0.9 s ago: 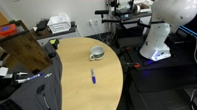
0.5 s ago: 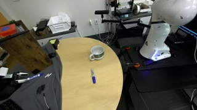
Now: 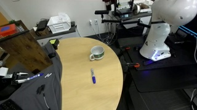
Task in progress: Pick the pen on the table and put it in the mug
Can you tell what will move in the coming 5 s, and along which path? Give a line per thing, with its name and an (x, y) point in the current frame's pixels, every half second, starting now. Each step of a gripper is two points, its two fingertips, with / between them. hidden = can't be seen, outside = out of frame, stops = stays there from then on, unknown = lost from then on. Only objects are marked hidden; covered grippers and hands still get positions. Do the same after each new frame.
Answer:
gray marker with blue cap: (93, 76) (93, 76) (93, 76) (93, 76) (93, 76) (93, 76) (93, 76) (92, 71) (91, 58) (92, 44) hidden
gripper: (112, 5)/(108, 11) (96, 36)/(85, 42) (99, 58)/(87, 63) (97, 65)/(86, 69) (94, 68)/(85, 72) (94, 70)/(88, 73) (93, 72)/(91, 73) (92, 69)/(89, 70) (92, 55)/(90, 55) (92, 38)/(89, 39) (97, 31)/(94, 32)

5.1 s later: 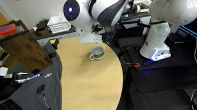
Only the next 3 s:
gray marker with blue cap: hidden (94, 44) (94, 47) (95, 50) (96, 50) (97, 50) (98, 50)
gripper: (98, 32)/(95, 32) (97, 37)/(94, 37) (96, 42)/(94, 42) (96, 45)/(92, 45) (99, 44)/(91, 45) (99, 38)/(89, 42) (100, 42)/(89, 47)

